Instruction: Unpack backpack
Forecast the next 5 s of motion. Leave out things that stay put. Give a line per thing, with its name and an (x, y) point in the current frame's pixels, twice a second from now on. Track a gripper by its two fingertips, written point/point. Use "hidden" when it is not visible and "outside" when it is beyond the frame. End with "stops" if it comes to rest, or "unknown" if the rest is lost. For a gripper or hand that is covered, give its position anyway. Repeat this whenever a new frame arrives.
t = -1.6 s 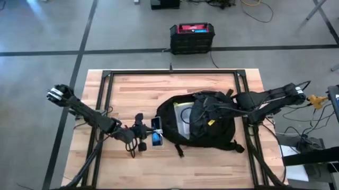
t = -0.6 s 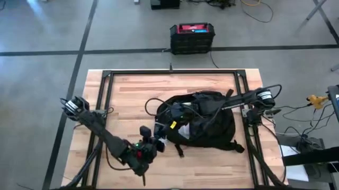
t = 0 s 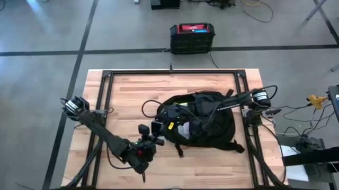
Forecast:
black smartphone: (158, 131) (158, 130) (158, 129) (158, 129) (159, 132) (159, 133) (158, 132) (158, 129) (154, 131) (144, 141) (141, 144)
coiled white cable: (162, 137) (161, 136) (160, 135) (160, 135) (160, 136) (162, 138) (164, 141) (165, 145) (166, 149) stops
left gripper: (160, 135)/(162, 136) (158, 135)/(160, 138) (157, 135)/(157, 139) (154, 134)/(155, 139) (151, 131)/(152, 137) (153, 132)/(154, 139) (157, 135)/(158, 142) (158, 136)/(158, 143) (148, 136)/(148, 141) (138, 134)/(138, 140) (138, 130)/(137, 137)
right gripper: (157, 127)/(163, 132) (158, 127)/(161, 131) (158, 126)/(160, 129) (158, 127)/(160, 129) (160, 129)/(161, 132) (160, 129)/(161, 132) (159, 129)/(160, 132) (159, 126)/(159, 129) (154, 127)/(154, 130) (143, 134)/(143, 137) (137, 135)/(138, 137)

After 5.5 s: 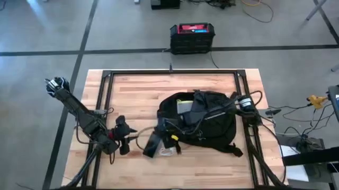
black backpack: (198, 119) (198, 119) (198, 119) (198, 119) (198, 119) (198, 119) (199, 119) (204, 119) (207, 120) (207, 122) (207, 125)
black smartphone: (153, 145) (149, 142) (146, 140) stops
coiled white cable: (167, 151) (161, 143) (154, 135) (152, 132) (151, 130) (147, 128) stops
white mesh pouch with yellow zipper: (188, 117) hidden hidden hidden hidden hidden hidden (192, 120) (193, 121) (193, 123) (191, 127)
left gripper: (137, 131)/(138, 137) (139, 133)/(140, 139) (141, 135)/(142, 141) (145, 133)/(146, 138) (149, 130)/(151, 134) (150, 125)/(154, 130) (159, 119)/(163, 125) (180, 122)/(182, 126) (193, 126)/(194, 131) (196, 129)/(197, 134) (194, 131)/(194, 136)
right gripper: (155, 132)/(157, 136) (153, 135)/(155, 139) (151, 137)/(153, 143) (165, 138)/(168, 141) (182, 137)/(188, 138) (193, 136)/(201, 134) (195, 137)/(201, 135) (195, 134)/(199, 132) (198, 127)/(200, 126) (200, 124)/(202, 123) (200, 121)/(202, 120)

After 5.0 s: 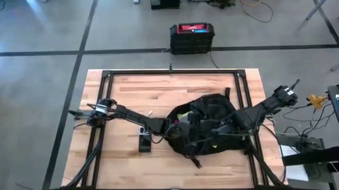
left gripper: (194, 131)/(194, 136) (192, 130)/(192, 135) (198, 136)/(197, 142) (197, 138)/(196, 143) (194, 138)/(192, 142) (189, 133)/(189, 137) (189, 120)/(188, 126) (194, 111)/(192, 117) (200, 107)/(197, 113) (204, 105)/(200, 110) (202, 105)/(199, 109)
right gripper: (200, 121)/(202, 120) (205, 121)/(207, 120) (210, 121)/(212, 120) stops

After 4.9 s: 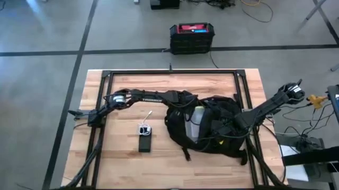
black backpack: (205, 126) (205, 127) (206, 127) (206, 127) (205, 127) (195, 119) (191, 108) (194, 112) (196, 114) stops
white mesh pouch with yellow zipper: (195, 124) (195, 125) (195, 127) (195, 127) (195, 127) (185, 114) (177, 96) (176, 97) (173, 100) (171, 113) (168, 117)
left gripper: (202, 105)/(199, 109) (203, 106)/(200, 111) (203, 108)/(201, 112) (204, 109)/(203, 112) (203, 110)/(202, 111) (193, 98)/(192, 99) (183, 90)/(182, 92) (176, 92)/(175, 93) (165, 100)/(164, 103) (164, 119)/(164, 121) (162, 124)/(162, 126)
right gripper: (208, 121)/(209, 120) (208, 122)/(210, 121) (208, 122)/(210, 121) (208, 122)/(210, 121) (209, 122)/(210, 121) (208, 120)/(210, 119) (205, 120)/(207, 118) (204, 121)/(206, 120) (199, 119)/(201, 121) (184, 117)/(185, 126) (170, 111)/(173, 119)

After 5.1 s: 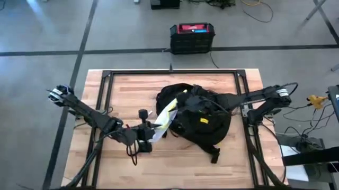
black backpack: (194, 115) (194, 115) (196, 114) (199, 111) stops
white mesh pouch with yellow zipper: (167, 117) (166, 118) (163, 118) (165, 119) (165, 119) (166, 119) (163, 115) (160, 111) (162, 110) (173, 114) (177, 123)
left gripper: (162, 125)/(162, 126) (160, 125)/(160, 127) (153, 122)/(153, 127) (149, 125)/(150, 132) (151, 131)/(152, 139) (155, 132)/(154, 139) (150, 129)/(150, 135) (146, 125)/(146, 132) (144, 123)/(143, 130) (144, 122)/(142, 132) (151, 128)/(151, 136)
right gripper: (169, 110)/(172, 119) (163, 115)/(167, 122) (165, 115)/(167, 118) (167, 115)/(169, 117) (168, 115)/(169, 117) (167, 117)/(169, 120) (164, 116)/(165, 118) (160, 114)/(161, 117) (162, 115)/(163, 116) (173, 119)/(175, 118) (172, 124)/(173, 126)

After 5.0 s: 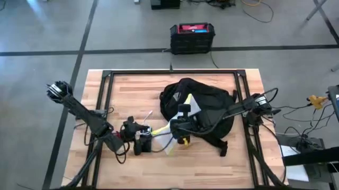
white mesh pouch with yellow zipper: (177, 123) (175, 123) (174, 122) (159, 119) (162, 123) (164, 127) stops
left gripper: (151, 128)/(151, 136) (153, 126)/(156, 135) (155, 128)/(156, 131) (142, 120)/(142, 122) (144, 127)/(144, 129) (146, 133)/(146, 135) (146, 134)/(146, 136) (144, 133)/(145, 136) stops
right gripper: (172, 124)/(173, 126) (169, 122)/(171, 124) (169, 122)/(170, 124) (172, 115)/(173, 117) (171, 119)/(172, 123) (171, 124)/(172, 128) (164, 128)/(165, 134) (155, 132)/(157, 139) (148, 134)/(150, 141) (144, 134)/(146, 140) (142, 134)/(143, 138)

